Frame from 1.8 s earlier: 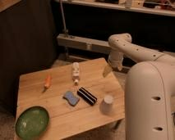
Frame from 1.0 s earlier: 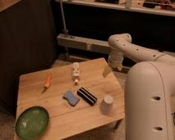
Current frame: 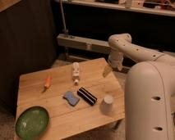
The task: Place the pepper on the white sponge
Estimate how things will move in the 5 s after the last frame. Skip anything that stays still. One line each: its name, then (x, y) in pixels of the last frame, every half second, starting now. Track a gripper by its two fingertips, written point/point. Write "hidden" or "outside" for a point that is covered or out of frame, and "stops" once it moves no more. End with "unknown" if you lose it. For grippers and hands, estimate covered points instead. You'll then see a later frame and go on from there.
robot's right gripper: (105, 76)/(118, 69) (98, 78)/(111, 70) (76, 85)/(89, 74) (52, 87)/(66, 75) (41, 83)/(54, 76) (40, 84)/(54, 77) (43, 92)/(58, 81) (44, 98)/(60, 85) (34, 91)/(50, 79) (25, 81)/(42, 70) (33, 75)/(49, 68)

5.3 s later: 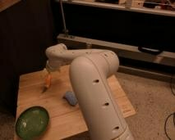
orange pepper: (48, 83) (48, 83) (48, 83) (48, 83) (48, 83) (48, 83) (47, 83) (47, 84) (48, 82) (50, 79) (59, 85)
robot's right gripper: (42, 77)/(57, 71) (48, 81)/(61, 79) (39, 80)/(53, 76) (37, 84)/(51, 78) (36, 86)/(50, 78) (35, 88)/(50, 80) (36, 88)/(49, 81) (42, 86)/(47, 84) (45, 84)/(48, 82) (49, 81)/(53, 79) (61, 88)/(64, 86)

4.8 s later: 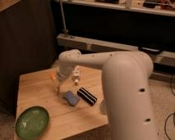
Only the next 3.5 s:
orange pepper: (55, 81) (65, 92) (70, 98) (69, 98) (68, 98) (70, 97) (71, 97) (71, 97)
robot's right gripper: (56, 84)/(59, 82) (67, 94)/(70, 91) (74, 103)/(76, 100) (71, 102)/(74, 99) (71, 101)/(73, 98) (71, 101)/(75, 96) (69, 105)/(79, 93) (69, 105)/(79, 93)

